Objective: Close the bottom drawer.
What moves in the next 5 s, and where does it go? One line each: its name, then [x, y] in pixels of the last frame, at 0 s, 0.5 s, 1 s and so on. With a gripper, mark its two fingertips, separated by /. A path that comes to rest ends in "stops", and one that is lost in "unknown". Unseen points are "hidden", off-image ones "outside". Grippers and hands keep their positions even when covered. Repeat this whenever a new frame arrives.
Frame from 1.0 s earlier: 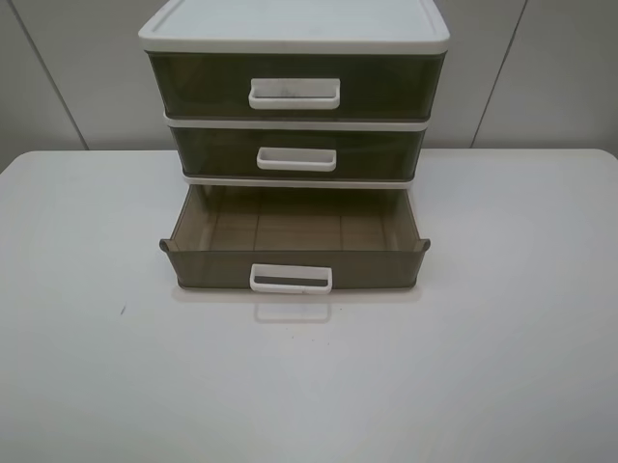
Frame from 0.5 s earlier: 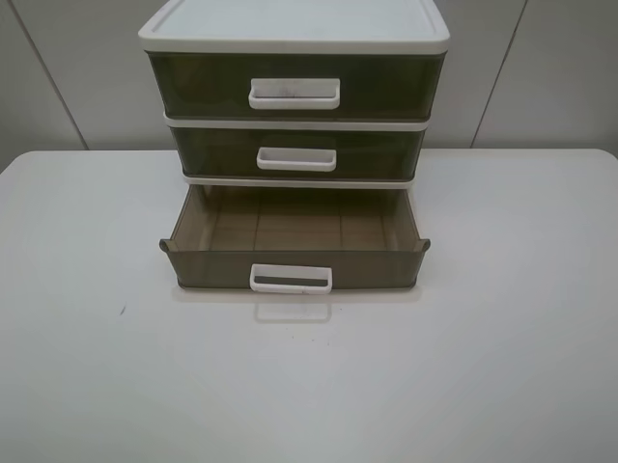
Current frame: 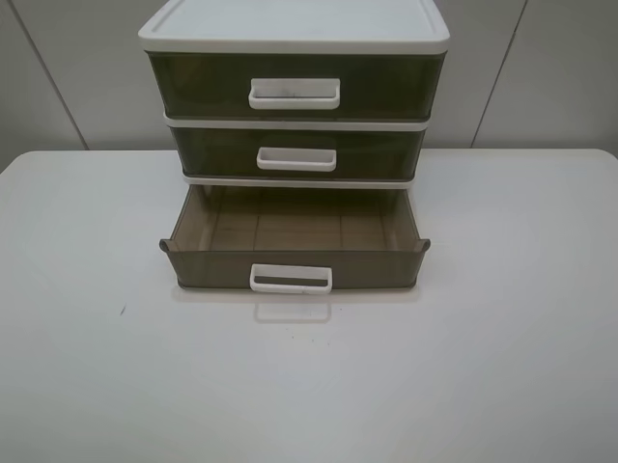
black robot gripper: outside outside outside [393, 110]/[415, 89] [302, 187]/[336, 162] [352, 247]/[371, 233] [316, 245]/[328, 236] [271, 270]/[281, 261] [258, 272]/[269, 262] [264, 267]/[276, 258] [269, 257]/[280, 250]

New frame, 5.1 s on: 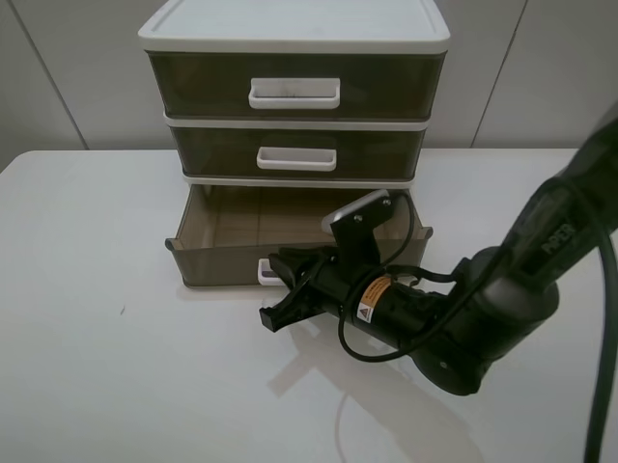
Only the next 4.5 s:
translucent olive drawer with white handle: [298, 236] [299, 227] [299, 216] [299, 211] stops
black robot gripper: [269, 256]/[280, 249] [278, 237]/[289, 232] [286, 219]/[296, 215] [287, 210]/[298, 206] [288, 204]/[298, 200] [283, 210]/[296, 205] [312, 224]/[325, 213] [413, 191]/[418, 177] outside outside

